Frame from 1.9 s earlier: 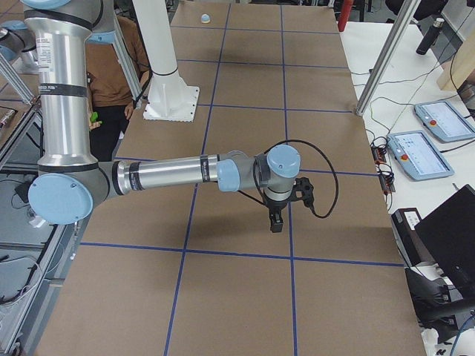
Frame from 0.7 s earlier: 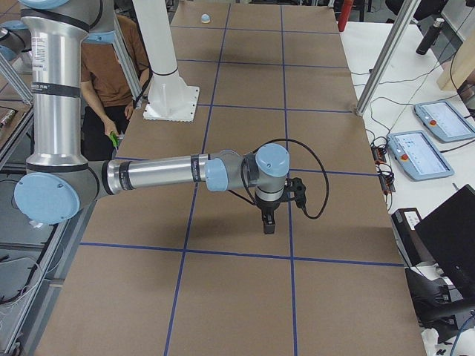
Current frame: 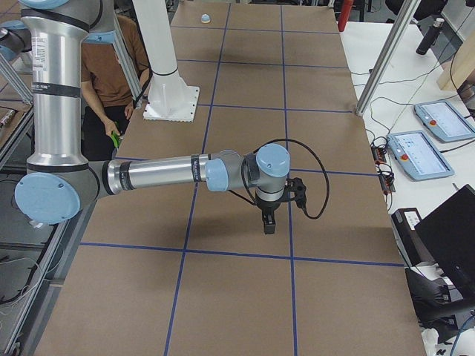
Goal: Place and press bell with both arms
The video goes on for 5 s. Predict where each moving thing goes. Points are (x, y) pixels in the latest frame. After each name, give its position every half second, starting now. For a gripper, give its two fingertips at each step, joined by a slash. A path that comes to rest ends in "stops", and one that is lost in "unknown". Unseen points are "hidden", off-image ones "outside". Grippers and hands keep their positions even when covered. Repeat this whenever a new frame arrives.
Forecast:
robot's left gripper: outside/(259, 7) (256, 3)/(253, 10) (235, 9)/(232, 15) (219, 14)/(216, 19) (213, 17)/(210, 23) (211, 21)/(207, 26) (208, 23)/(205, 28) (206, 22)/(202, 27) stops
robot's right gripper: (264, 206)/(267, 230) (264, 205)/(268, 229) (269, 199)/(274, 223) (272, 194)/(278, 217) (271, 193)/(276, 216) (269, 192)/(275, 214) stops

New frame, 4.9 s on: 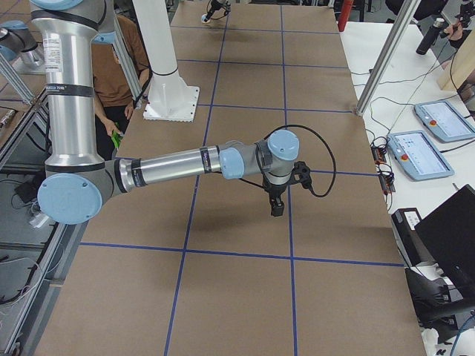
small blue bell: (206, 19) (206, 19) (204, 19) (205, 20) (218, 28) (233, 44) (248, 65) (263, 86) (261, 100) (259, 103) (257, 105)
robot's left gripper: (204, 22)/(200, 28) (203, 23)/(200, 28) (202, 24)/(199, 28) (199, 25)/(197, 27) (210, 32)/(208, 34) (237, 41)/(236, 45) (256, 56)/(256, 61) (261, 86)/(262, 92) (259, 99)/(261, 106) (257, 102)/(259, 109) (256, 103)/(257, 110)

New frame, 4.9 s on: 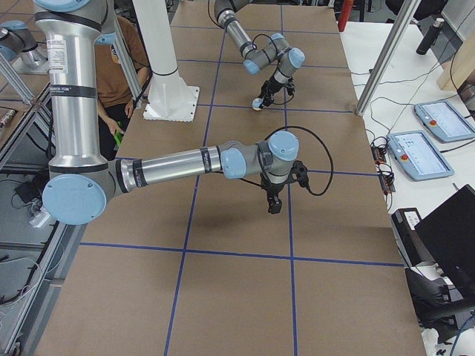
robot's left gripper: (256, 102)/(257, 110) (255, 104)/(256, 111) (255, 104)/(256, 112) (260, 99)/(262, 109) (275, 78)/(278, 87) (281, 56)/(281, 64) (277, 38)/(275, 46) (275, 34)/(272, 42) stops
robot's right gripper: (264, 189)/(271, 210) (264, 189)/(271, 210) (264, 189)/(271, 210) (266, 185)/(273, 206) (271, 159)/(276, 179) (266, 119)/(266, 134) (252, 98)/(252, 99) (253, 94)/(253, 94) (255, 99)/(255, 99) (257, 103)/(257, 103) (264, 100)/(264, 100)

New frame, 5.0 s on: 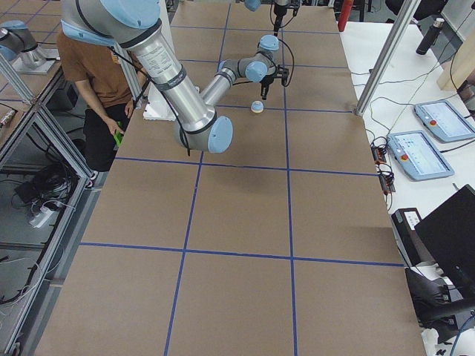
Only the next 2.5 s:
robot's left gripper: (274, 32)/(271, 40) (269, 29)/(266, 37) (267, 20)/(263, 27) (266, 8)/(261, 14) outside/(259, 5) outside/(259, 3)
robot's right gripper: (263, 100)/(263, 100) (273, 124)/(273, 124) (278, 156)/(280, 168) (274, 185)/(280, 207) (266, 207)/(271, 231) (261, 212)/(266, 237)

